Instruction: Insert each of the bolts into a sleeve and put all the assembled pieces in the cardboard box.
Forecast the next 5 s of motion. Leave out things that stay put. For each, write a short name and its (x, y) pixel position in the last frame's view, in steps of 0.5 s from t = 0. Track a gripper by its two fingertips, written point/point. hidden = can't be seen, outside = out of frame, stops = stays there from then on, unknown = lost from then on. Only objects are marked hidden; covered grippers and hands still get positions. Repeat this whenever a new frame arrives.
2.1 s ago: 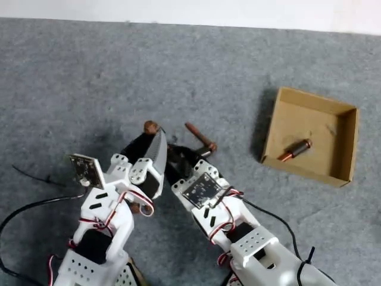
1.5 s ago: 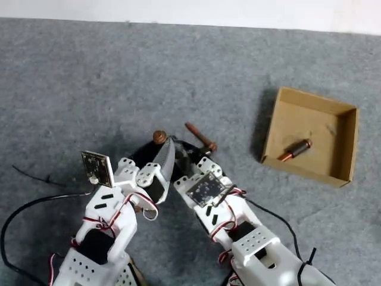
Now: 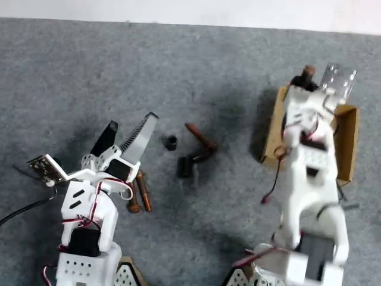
copper bolt: (305, 85) hidden hidden (318, 142) stops
black sleeve: (306, 79) hidden hidden (324, 142) stops
left gripper: (114, 123)/(154, 114) (114, 123)/(154, 114) (107, 123)/(146, 112) (102, 123)/(140, 111) stops
right gripper: (296, 78)/(313, 83) (304, 122)/(327, 127) (250, 133)/(278, 132) (203, 142)/(235, 136) (187, 143)/(216, 137) (171, 145)/(196, 138) (166, 146)/(183, 139) (177, 154)/(190, 149) (192, 164)/(205, 159) (206, 171)/(219, 166) (220, 178)/(233, 173)

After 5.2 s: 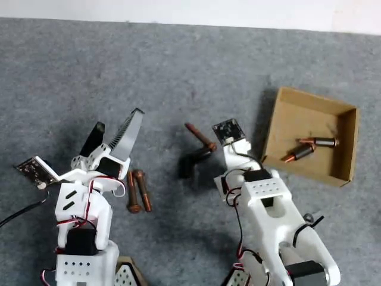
copper bolt: (143, 191) (143, 191) (143, 191) (143, 191) (143, 191) (143, 191) (143, 191) (143, 191) (143, 191) (140, 188) (133, 172)
left gripper: (101, 123)/(139, 110) (98, 123)/(135, 109) (94, 130)/(126, 114) (123, 157)/(153, 150) (128, 172)/(158, 168) (131, 184)/(161, 182) (132, 186)/(160, 182) (133, 184)/(162, 178) (135, 182)/(156, 177) (133, 178)/(144, 176) (125, 161)/(135, 158)
right gripper: (225, 181)/(238, 176) (226, 183)/(240, 178) (228, 184)/(241, 179) (230, 185)/(243, 181) (230, 186)/(243, 181) (230, 187)/(243, 182) (230, 187)/(243, 182) (230, 187)/(243, 182) (230, 187)/(243, 182) (227, 184)/(240, 179) (209, 173)/(223, 167)

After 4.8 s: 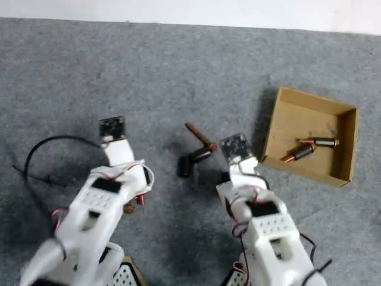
copper bolt: (136, 184) (129, 155) (132, 152) (140, 150) (154, 150) (158, 147) (158, 147) (160, 154) (160, 155) (164, 155) (166, 155)
black sleeve: (227, 180) (200, 162) (186, 171) (177, 177) (177, 177) (174, 179) (174, 179) (176, 178) (176, 178) (179, 178) (182, 176)
left gripper: (129, 173)/(140, 171) (119, 143)/(128, 139) (122, 140)/(131, 137) (129, 138)/(139, 134) (143, 137)/(154, 134) (146, 133)/(157, 130) (146, 133)/(157, 130) (149, 140)/(160, 138) (150, 141)/(161, 138) (154, 142)/(166, 140) (155, 143)/(167, 140)
right gripper: (221, 181)/(234, 175) (192, 161)/(205, 154) (179, 172)/(190, 163) (170, 179)/(181, 169) (170, 179)/(181, 169) (167, 181)/(178, 170) (167, 181)/(178, 170) (168, 181)/(179, 170) (168, 180)/(180, 170) (171, 179)/(182, 170) (173, 178)/(184, 168)

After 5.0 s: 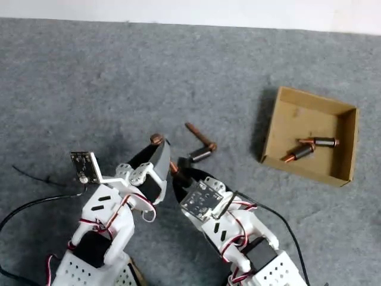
copper bolt: (166, 155) (182, 167) (186, 165) (203, 159) (226, 149) (249, 139) (271, 130) (294, 122) (297, 125) (295, 131) (293, 137)
black sleeve: (182, 176) (185, 171) (188, 169) (202, 158) (225, 147) (249, 136) (272, 125) (295, 115) (298, 118) (297, 125) (296, 132)
left gripper: (155, 143)/(167, 140) (168, 156)/(181, 153) (172, 154)/(187, 153) (146, 137)/(177, 131) (130, 129)/(162, 118) (123, 127)/(148, 118) (118, 126)/(135, 121) (114, 126)/(121, 123) stops
right gripper: (173, 178)/(184, 168) (177, 175)/(189, 165) (180, 171)/(192, 162) (192, 158)/(206, 151) (217, 144)/(231, 139) (241, 134)/(255, 132) (264, 125)/(279, 125) (287, 116)/(302, 118) (277, 119)/(296, 121) (260, 126)/(281, 125) (242, 132)/(267, 130)

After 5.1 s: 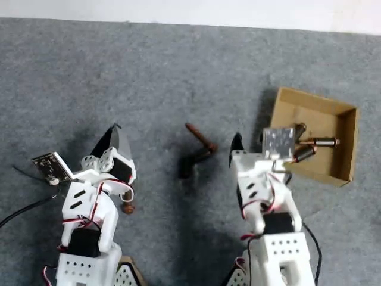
left gripper: (113, 126)/(118, 125) (102, 133)/(107, 131) (92, 139)/(97, 138) (89, 140)/(94, 139) stops
right gripper: (238, 133)/(264, 131) (238, 135)/(263, 133) (239, 137)/(263, 134) (239, 138)/(262, 135) (238, 139)/(262, 136) (227, 143)/(252, 136) (209, 148)/(233, 136) (194, 159)/(215, 144) (191, 163)/(210, 146) (191, 164)/(211, 147) (192, 162)/(214, 149)

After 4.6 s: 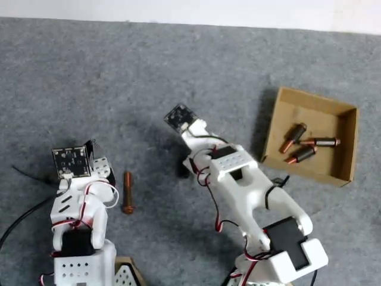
right gripper: (192, 164)/(211, 148) (192, 162)/(215, 149) (193, 162)/(218, 153) (194, 161)/(221, 157) (194, 159)/(221, 158) (194, 156)/(221, 159) (195, 156)/(221, 157) (196, 155)/(221, 156) (196, 155)/(221, 156) (197, 155)/(220, 155) (198, 159)/(219, 157)

